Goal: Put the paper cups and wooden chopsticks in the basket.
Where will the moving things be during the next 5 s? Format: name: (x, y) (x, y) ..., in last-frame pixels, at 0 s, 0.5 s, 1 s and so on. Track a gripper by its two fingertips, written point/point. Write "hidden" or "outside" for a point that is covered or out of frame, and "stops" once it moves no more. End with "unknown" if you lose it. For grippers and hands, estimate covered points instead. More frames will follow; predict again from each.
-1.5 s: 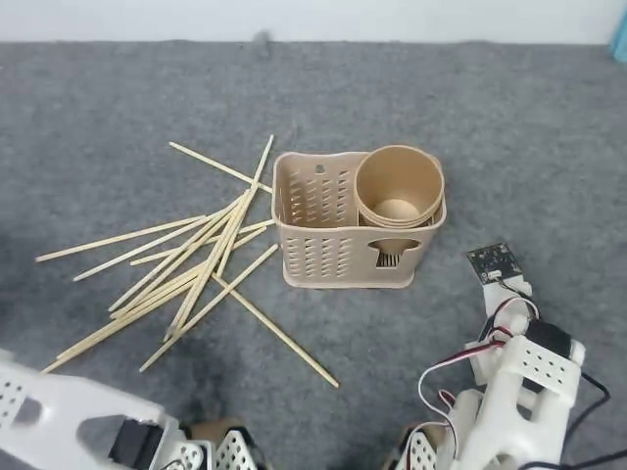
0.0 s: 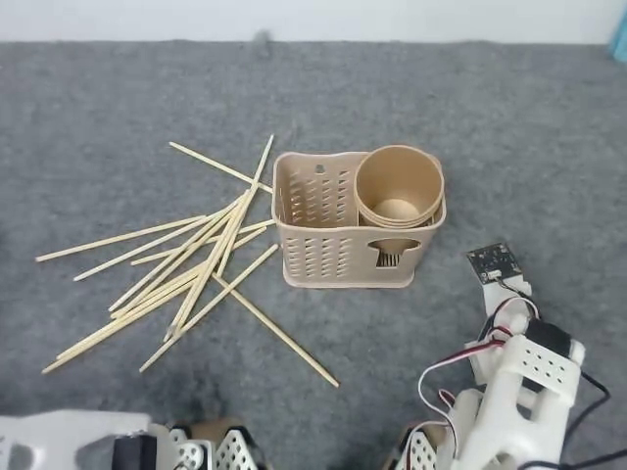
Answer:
brown paper cup: hidden hidden hidden hidden hidden (2, 348) hidden hidden (2, 323) hidden (2, 319)

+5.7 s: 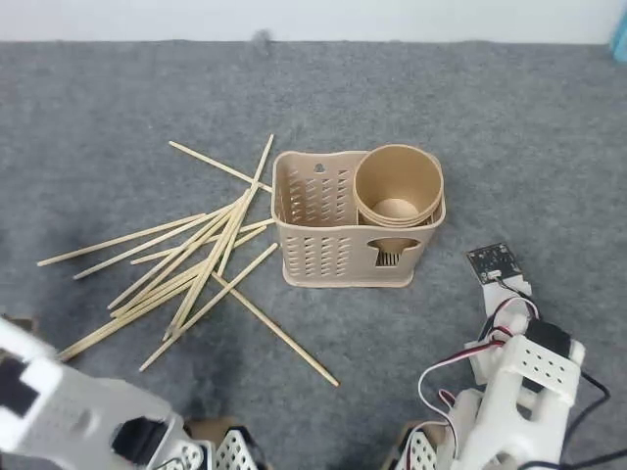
brown paper cup: (8, 345) (15, 373) (22, 402) (8, 404) hidden hidden hidden hidden hidden hidden hidden

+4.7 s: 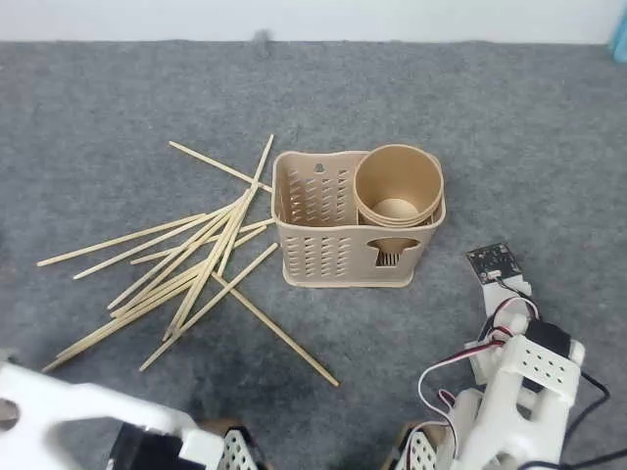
brown paper cup: hidden hidden (29, 225) (213, 118) (345, 102) (380, 123) (388, 152) (394, 178) (396, 184) (398, 189) (398, 189)
left gripper: outside outside (57, 220)/(69, 217) (240, 130)/(252, 132) (367, 122)/(378, 127) (399, 148)/(410, 154) (405, 174)/(417, 182) (409, 196)/(423, 206) outside outside outside
right gripper: (490, 328)/(500, 325) (490, 328)/(500, 325) (490, 328)/(500, 325) (490, 328)/(500, 325) (490, 328)/(500, 325) (490, 328)/(500, 325) (490, 328)/(500, 325) (490, 328)/(500, 325) (490, 328)/(500, 325) (492, 326)/(502, 323) (505, 315)/(515, 314)

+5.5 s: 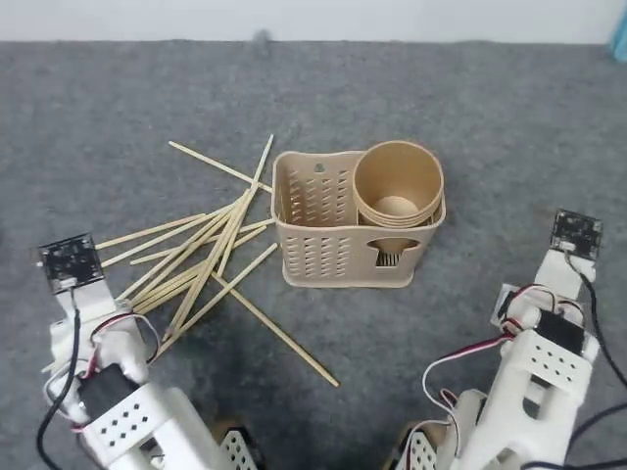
brown paper cup: hidden hidden hidden hidden hidden hidden hidden (17, 307) (21, 306) (29, 302) (37, 299)
left gripper: (110, 308)/(125, 304) (101, 305)/(117, 298) (64, 294)/(83, 286) outside outside outside outside outside outside outside outside
right gripper: (517, 304)/(527, 305) (498, 299)/(508, 300) (491, 299)/(501, 300) (486, 296)/(496, 297) (485, 296)/(495, 297) (483, 296)/(492, 296) (480, 296)/(490, 296) (478, 296)/(488, 296) (476, 297)/(485, 296) (473, 298)/(483, 297) (471, 299)/(481, 298)

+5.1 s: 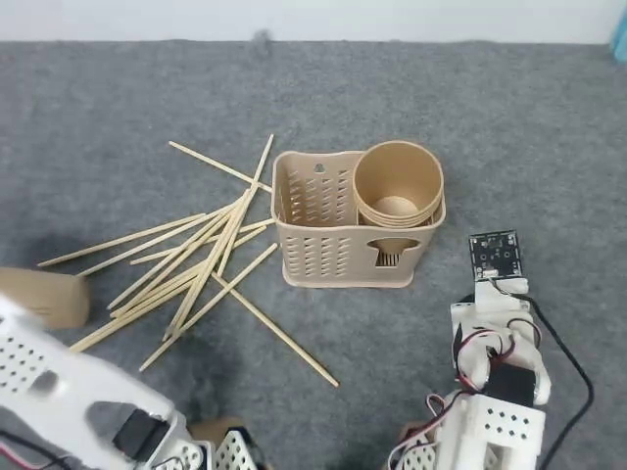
brown paper cup: (38, 299) (71, 295) (80, 293) (49, 294) (38, 303) (56, 309) (74, 315) (93, 336) (98, 352) (96, 351) (94, 339)
wooden chopstick: (123, 323) (123, 323) (123, 323) (123, 323) (123, 323) (127, 331) (131, 340) stops
wooden chopstick: (134, 310) (134, 310) (134, 310) (134, 310) (134, 310) (138, 317) (141, 324) stops
left gripper: outside (51, 278)/(58, 268) (85, 278)/(95, 269) (37, 272)/(46, 263) (5, 278)/(12, 267) (31, 283)/(39, 273) (57, 288)/(66, 279) (86, 311)/(96, 305) (112, 336)/(122, 336) (114, 343)/(124, 343) (113, 330)/(124, 330)

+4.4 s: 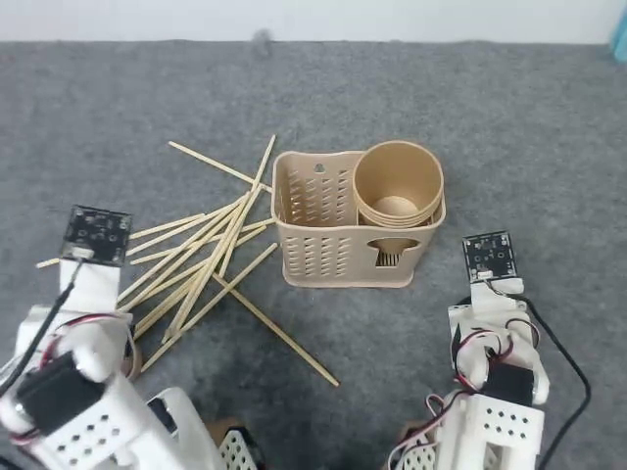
brown paper cup: (96, 352) (94, 341) (88, 319) (66, 258) (56, 197) (242, 146) (357, 120) (387, 136) (394, 170) (397, 183) (397, 183)
left gripper: (114, 345)/(124, 345) (113, 332)/(124, 332) (110, 311)/(121, 310) (96, 257)/(107, 256) (94, 204)/(106, 202) (262, 143)/(276, 147) (377, 137)/(389, 143) (409, 163)/(420, 170) (410, 170)/(438, 192) (218, 157)/(258, 167) (122, 192)/(154, 191)
right gripper: (467, 302)/(477, 301) (467, 302)/(477, 301) (467, 302)/(477, 301) (467, 302)/(477, 301) (468, 301)/(478, 300) (480, 298)/(490, 298) (485, 295)/(494, 295) (484, 293)/(494, 293) (483, 293)/(493, 293) (483, 293)/(493, 293) (476, 255)/(488, 254)

